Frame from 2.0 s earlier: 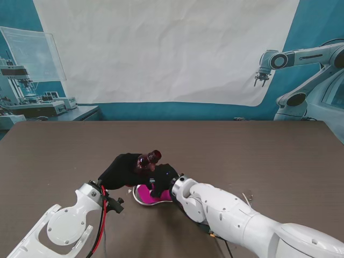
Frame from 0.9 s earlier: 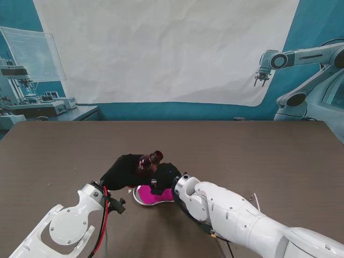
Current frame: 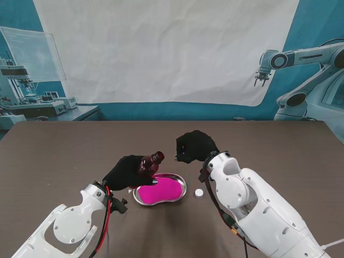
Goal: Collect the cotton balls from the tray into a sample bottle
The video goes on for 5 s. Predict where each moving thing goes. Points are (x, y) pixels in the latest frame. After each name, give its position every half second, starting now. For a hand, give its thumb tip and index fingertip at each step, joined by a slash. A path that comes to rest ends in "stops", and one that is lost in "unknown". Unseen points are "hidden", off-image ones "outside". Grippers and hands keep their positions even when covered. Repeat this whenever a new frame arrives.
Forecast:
amber sample bottle: (147, 169) (154, 168) (158, 166) stops
left black-gloved robot hand: (156, 182)/(153, 161) (164, 181)/(159, 159) (168, 179)/(163, 157) stops
right black-gloved robot hand: (176, 159)/(178, 154) (180, 144)/(183, 140) (176, 145)/(180, 141) (172, 149)/(176, 146) (169, 151)/(173, 148) (166, 152)/(171, 149) (167, 152)/(171, 149) (167, 152)/(171, 149) (165, 155)/(171, 150) (166, 149)/(171, 147) (166, 151)/(170, 147)

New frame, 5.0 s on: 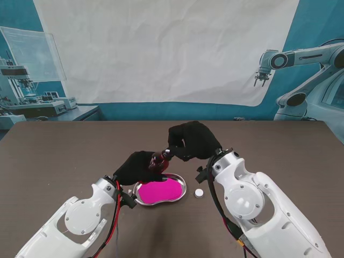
left black-gloved robot hand: (166, 179)/(161, 156) (167, 178)/(161, 155) (168, 175)/(162, 153) (168, 174)/(162, 152) (169, 173)/(163, 151) (169, 172)/(163, 150) (168, 172)/(162, 150) (166, 174)/(160, 152) (165, 176)/(158, 154) stops
right black-gloved robot hand: (166, 151)/(170, 147) (164, 150)/(171, 147) (168, 147)/(172, 145) (169, 148)/(172, 145) (166, 147)/(172, 143) (166, 143)/(172, 140) (170, 140)/(174, 136) (186, 142)/(187, 130) (197, 172)/(194, 158) (197, 188)/(194, 175) (199, 196)/(196, 184)

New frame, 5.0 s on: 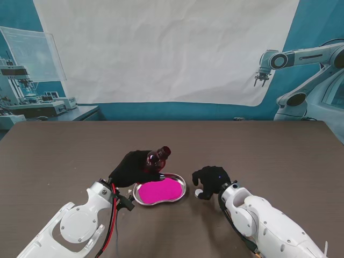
right black-gloved robot hand: (199, 196)/(196, 184) (199, 197)/(197, 186) (199, 198)/(197, 188) (199, 200)/(198, 190) (200, 201)/(198, 191) (202, 202)/(199, 190) (202, 202)/(199, 190) (201, 202)/(199, 191) (199, 202)/(198, 191) stops

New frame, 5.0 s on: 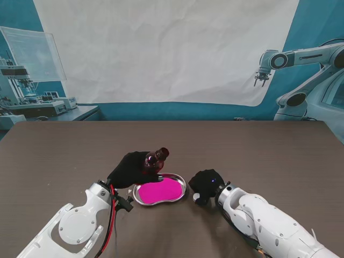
white bottle cap: (197, 197) (199, 199) (198, 199) (196, 198) (194, 196) (194, 195) (196, 196) (198, 197) (196, 191) (194, 178) (191, 162)
right black-gloved robot hand: (196, 202)/(196, 191) (198, 204)/(199, 193) (196, 204)/(198, 193) (194, 203)/(196, 192) (193, 202)/(191, 190) (192, 202)/(191, 190) (194, 202)/(193, 190) (195, 202)/(197, 191) (193, 195)/(196, 185) (190, 183)/(195, 173) (187, 168)/(193, 157)

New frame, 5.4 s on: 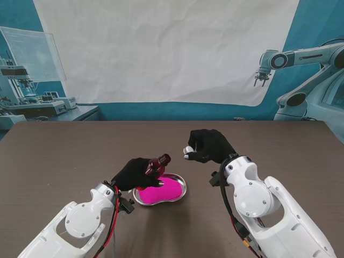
white bottle cap: (189, 150) (181, 149) (175, 153) (174, 155) (172, 156) stops
right black-gloved robot hand: (185, 156)/(191, 145) (177, 156)/(184, 144) (172, 160)/(178, 148) (171, 162)/(177, 149) (169, 163)/(175, 151) (168, 164)/(175, 152) (167, 164)/(175, 153) (166, 164)/(175, 154) (163, 162)/(175, 153) (162, 160)/(175, 153) (164, 156)/(175, 147)

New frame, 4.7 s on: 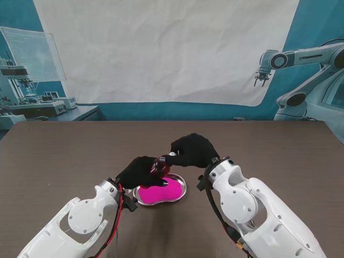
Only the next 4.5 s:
right black-gloved robot hand: (161, 159)/(175, 152) (168, 153)/(175, 143) (175, 160)/(172, 144) (180, 164)/(170, 147) (176, 165)/(170, 152) (173, 167)/(172, 153) (166, 162)/(176, 154) (165, 158)/(176, 153) (173, 166)/(173, 149) (176, 168)/(173, 154)

